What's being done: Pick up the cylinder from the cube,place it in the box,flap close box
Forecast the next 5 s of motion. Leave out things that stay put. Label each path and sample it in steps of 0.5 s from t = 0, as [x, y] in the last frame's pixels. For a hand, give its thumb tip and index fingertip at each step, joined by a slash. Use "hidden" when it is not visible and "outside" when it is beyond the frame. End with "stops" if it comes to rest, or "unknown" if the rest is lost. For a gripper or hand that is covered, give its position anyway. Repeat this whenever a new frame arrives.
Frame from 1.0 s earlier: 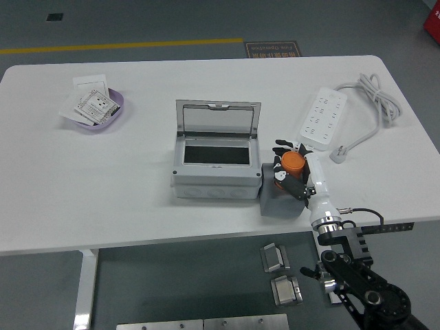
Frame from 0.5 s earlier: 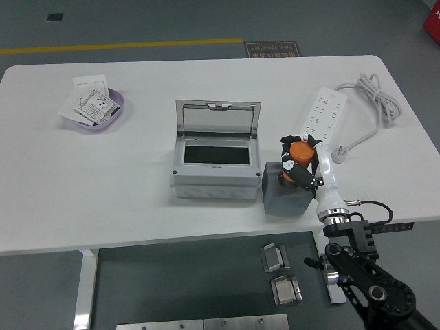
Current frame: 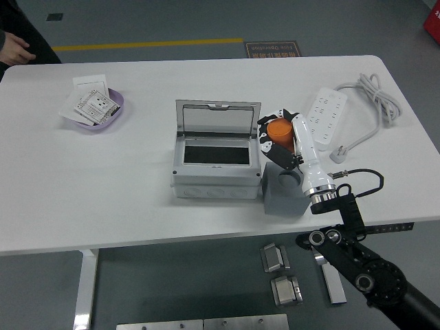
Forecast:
orange cylinder: [282, 135] [221, 132] [210, 138] [212, 147] [209, 150] hidden hidden hidden hidden hidden hidden
transparent hinged box lid: [218, 118] [218, 118] [218, 118] [218, 118] [218, 118] [218, 118] [218, 118] [218, 118] [218, 118] [217, 127] [217, 145]
black and white robot hand: [262, 128]/[258, 123] [204, 134]/[197, 127] [195, 145]/[187, 131] [196, 155]/[190, 139] [188, 161]/[184, 135] [180, 165]/[179, 130] [181, 135]/[185, 95] [189, 103]/[195, 63] [203, 122]/[210, 88] [205, 141]/[210, 107] [205, 156]/[210, 122]
human hand on the left: [29, 45]/[36, 57] [137, 13]/[143, 28] [139, 35]/[139, 47] [147, 13]/[145, 19] [150, 15]/[150, 21] [146, 15]/[145, 22] [141, 24]/[142, 31] [141, 32]/[143, 40] [140, 35]/[144, 43] [141, 30]/[145, 38] [133, 22]/[137, 29]
human hand on the right: outside [148, 3]/[153, 7] [209, 68]/[214, 76] [215, 110]/[214, 124] [214, 110]/[214, 126] [214, 109]/[213, 126] [213, 108]/[213, 127] [212, 108]/[213, 128] [211, 107]/[213, 127] [209, 105]/[208, 126] [209, 103]/[206, 128]

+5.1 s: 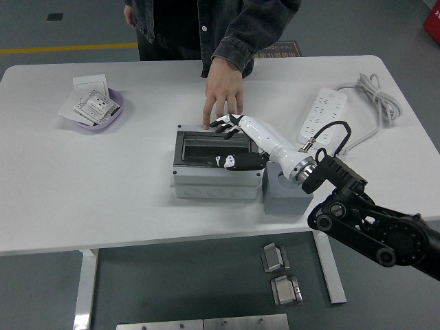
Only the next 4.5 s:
black and white robot hand: [206, 159]/[210, 125] [235, 149]/[242, 118] [303, 124]/[314, 103] [383, 101]/[398, 82] [398, 93]/[411, 80] [399, 93]/[410, 82] [399, 93]/[411, 82] [397, 94]/[409, 83] [394, 96]/[406, 85] [390, 97]/[401, 86]
human hand on the right: [209, 102]/[206, 129] [207, 82]/[219, 87] outside outside outside outside outside outside outside outside

